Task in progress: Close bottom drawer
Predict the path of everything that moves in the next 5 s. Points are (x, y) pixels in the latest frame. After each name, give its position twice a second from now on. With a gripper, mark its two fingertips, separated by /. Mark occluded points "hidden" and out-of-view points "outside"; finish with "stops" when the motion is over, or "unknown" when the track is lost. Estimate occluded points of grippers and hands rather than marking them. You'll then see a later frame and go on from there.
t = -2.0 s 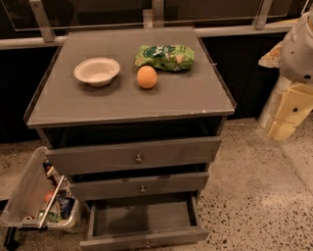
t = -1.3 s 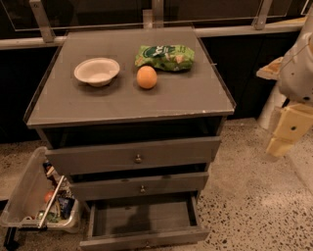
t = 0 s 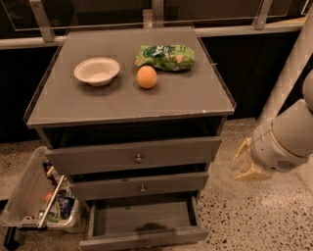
robot gripper with yellow fingers: (232, 166)/(234, 178) (221, 172)/(223, 182) (210, 177)/(212, 185) (202, 181)/(203, 188) (200, 183)/(201, 189) (196, 188)/(196, 194) (190, 197)/(191, 203) (190, 204)/(191, 210) (196, 202)/(196, 209) (201, 201)/(200, 209) (200, 209)/(200, 216)

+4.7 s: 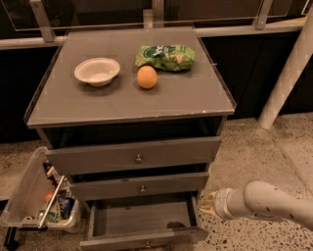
robot gripper with yellow fingers: (201, 201)/(200, 209) (199, 213)/(200, 220) (196, 224)/(196, 229) (192, 231)/(192, 235) (187, 231)/(187, 235) (182, 234)/(182, 238) (181, 238)/(181, 242) (180, 240)/(180, 244) (180, 241)/(180, 245) (180, 241)/(180, 245) (180, 239)/(181, 248)

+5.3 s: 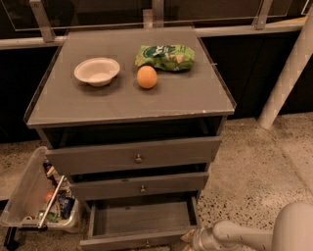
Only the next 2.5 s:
grey wooden drawer with metal knob: (144, 222) (144, 214) (143, 205) (143, 203) (143, 200) (143, 197)
robot gripper with yellow fingers: (181, 238)/(182, 249) (177, 228)/(176, 244) (173, 219)/(170, 238) (170, 214)/(169, 221) (170, 209)/(169, 221) (171, 205)/(169, 231)

